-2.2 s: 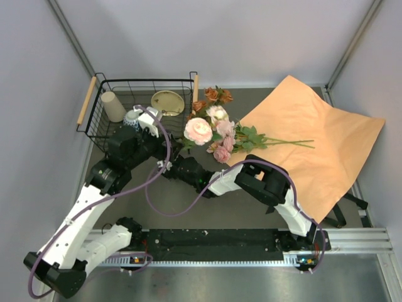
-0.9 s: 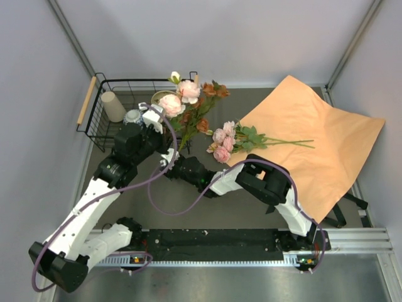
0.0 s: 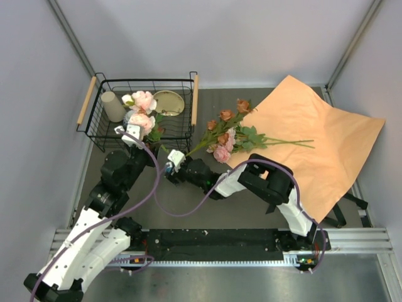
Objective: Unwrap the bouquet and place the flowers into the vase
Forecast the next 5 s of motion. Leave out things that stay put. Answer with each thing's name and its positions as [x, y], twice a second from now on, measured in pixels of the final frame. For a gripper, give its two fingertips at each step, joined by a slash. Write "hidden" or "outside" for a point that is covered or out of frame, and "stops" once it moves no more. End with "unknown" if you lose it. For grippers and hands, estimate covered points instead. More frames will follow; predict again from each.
pale pink peony stem with cream bud: [144, 117] [137, 119] [128, 122] [120, 126] [117, 126] [122, 125] [126, 123] stops
rust orange rose stem: [223, 126] [216, 127] [209, 124] [198, 118] [187, 110] [192, 110] [198, 110] [202, 111] stops
robot's left gripper: [159, 142]/[159, 142] [153, 143]/[153, 143] [146, 147]/[146, 147] [143, 147]/[143, 147] [144, 147]/[144, 147] [148, 149]/[151, 149] [145, 154]/[156, 153] [140, 157]/[155, 156] [143, 155]/[158, 158] [151, 153]/[165, 159] [156, 154]/[169, 161]
robot's right gripper: [165, 172]/[174, 158] [165, 172]/[175, 157] [162, 170]/[172, 155] [157, 167]/[166, 152] [157, 165]/[166, 151] [162, 168]/[172, 152] [162, 168]/[172, 152] [171, 168]/[184, 150] [235, 137]/[252, 132] [277, 136]/[283, 142] [276, 141]/[278, 147]

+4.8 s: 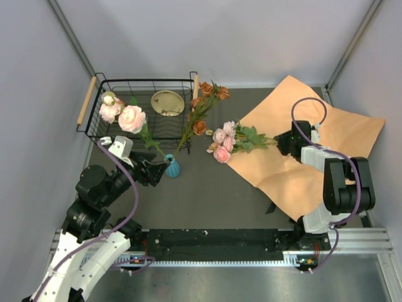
bright pink peony stem: [242, 145] [242, 145] [256, 142] [238, 167] [223, 185] [216, 189] [209, 188] [197, 188] [191, 190] [183, 192] [177, 167]
robot's left gripper: [156, 154]/[169, 161] [156, 154]/[169, 161] [156, 152]/[169, 159] [174, 152]/[184, 163] [210, 169]/[217, 187] [221, 177]/[225, 183] [219, 181]/[219, 181] [203, 177]/[203, 177] [198, 186]/[198, 186] [198, 190]/[198, 190] [155, 156]/[170, 168]
robot's right gripper: [276, 139]/[278, 145] [276, 143]/[276, 144] [291, 125]/[291, 125] [280, 120]/[280, 120] [232, 145]/[232, 145] [230, 142]/[231, 142] [227, 148]/[234, 148] [224, 182]/[235, 162] [212, 173]/[213, 158] [205, 167]/[204, 162] [213, 165]/[213, 165]

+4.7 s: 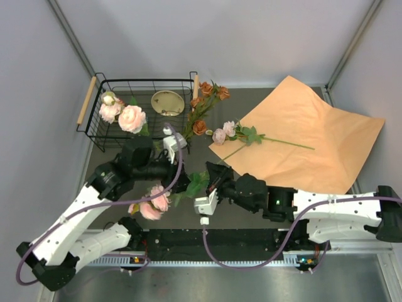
bright pink peony stem: [178, 191] [176, 143] [164, 116] [150, 113] [152, 112] [153, 111] [151, 116] [150, 120] [150, 124] [156, 125] [155, 128]
robot's left gripper: [190, 180]/[195, 186] [123, 150]/[141, 157] [103, 160]/[122, 161] [107, 159]/[126, 161] [115, 160]/[134, 162] [118, 160]/[137, 162] [118, 160]/[137, 162] [118, 160]/[137, 162] [119, 160]/[138, 163] [119, 161]/[138, 163] [123, 162]/[142, 164]
robot's right gripper: [206, 164]/[206, 164] [207, 159]/[207, 159] [171, 132]/[171, 132] [156, 132]/[156, 132] [156, 130]/[157, 130] [158, 130]/[158, 129] [157, 137]/[157, 137] [159, 140]/[159, 140] [160, 143]/[161, 143] [160, 145]/[163, 143] [159, 147]/[164, 142]

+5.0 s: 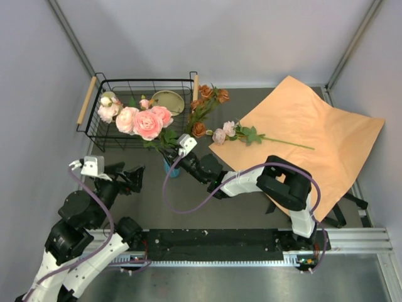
rust orange rose stem: [202, 113] [199, 110] [203, 111] [204, 113] [202, 112] [193, 107] [189, 105] [193, 106] [197, 107] stops
bright pink peony stem: [155, 128] [153, 133] [151, 140] [151, 148] [153, 153] [155, 152] [157, 152] [160, 153] stops
pale pink peony stem with long green stalk: [246, 135] [246, 135] [246, 135] [246, 135] [246, 135] [246, 135] [246, 135] [246, 135] [246, 135] [246, 134] [251, 124]
robot's left gripper: [124, 162]/[143, 164] [130, 164]/[149, 166] [138, 160]/[158, 162] [140, 158]/[160, 161] [141, 158]/[162, 161] [143, 158]/[163, 160] [141, 159]/[161, 162] [131, 168]/[151, 173] [115, 168]/[134, 174] [118, 165]/[138, 172] [124, 165]/[143, 172]
robot's right gripper: [159, 147]/[165, 142] [159, 148]/[166, 141] [159, 150]/[168, 141] [158, 154]/[172, 138] [159, 159]/[174, 140] [162, 167]/[175, 147] [169, 171]/[182, 152] [206, 167]/[222, 151] [273, 148]/[283, 143] [265, 143]/[271, 136] [267, 139]/[267, 139]

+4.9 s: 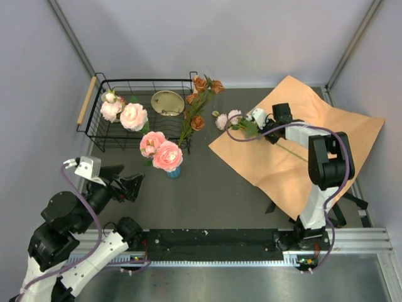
rust orange rose stem: [197, 107] [197, 107] [197, 107] [197, 107] [197, 107] [197, 107] [198, 108] [199, 109] [205, 114] stops
bright pink peony stem: [163, 153] [163, 153] [163, 153] [163, 153] [163, 153] [163, 153] [157, 154] [152, 155] [154, 155] stops
pale pink peony stem with long green stalk: [247, 128] [283, 86] [286, 54] [189, 95] [164, 90] [139, 85] [136, 89] [135, 93] [134, 99] [136, 109] [141, 118]
robot's left gripper: [123, 165]/[143, 172] [127, 167]/[146, 172] [131, 168]/[150, 172] [133, 170]/[151, 173] [133, 171]/[151, 173] [133, 171]/[150, 173] [133, 171]/[151, 173] [133, 171]/[151, 173] [135, 172]/[153, 175] [137, 171]/[155, 174] [140, 169]/[157, 173]
robot's right gripper: [267, 139]/[267, 139] [296, 116]/[296, 116] [279, 94]/[280, 94] [182, 124]/[183, 123] [164, 117]/[164, 117] [159, 117]/[159, 116] [158, 119]/[158, 119] [158, 126]/[158, 126] [157, 129]/[157, 128] [159, 137]/[159, 137] [162, 145]/[163, 145]

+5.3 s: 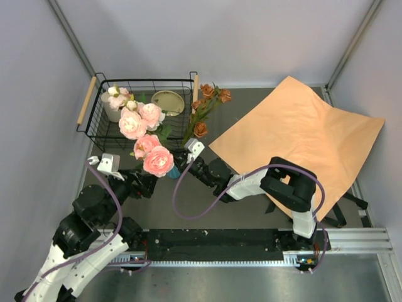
pale pink peony stem with cream bud: [133, 117] [134, 116] [134, 116] [133, 116] [135, 116] [136, 116] [136, 117] [130, 126] [124, 126] [129, 120] [129, 121]
rust orange rose stem: [203, 113] [203, 113] [193, 106] [187, 102] [183, 102] [185, 103] [193, 107] [189, 106] [182, 104] stops
bright pink peony stem: [155, 156] [157, 155] [156, 155] [157, 155] [159, 157] [160, 160] [162, 163] [164, 167] [161, 162] [163, 158] [164, 158]
pale pink peony stem with long green stalk: [144, 122] [149, 120] [151, 117] [148, 119] [147, 125] [149, 128] [151, 130] [155, 135] [146, 135] [149, 130] [149, 131]
robot's left gripper: [141, 169]/[158, 173] [142, 169]/[159, 172] [143, 170]/[161, 173] [147, 168]/[164, 173] [147, 168]/[165, 172] stops
robot's right gripper: [165, 148]/[165, 148] [168, 148]/[168, 148] [169, 148]/[171, 146] [167, 149]/[173, 143] [166, 152]/[177, 141] [167, 154]/[182, 140] [168, 154]/[184, 139] [167, 154]/[183, 137] [169, 158]/[184, 141] [174, 159]/[189, 142] [173, 164]/[186, 147]

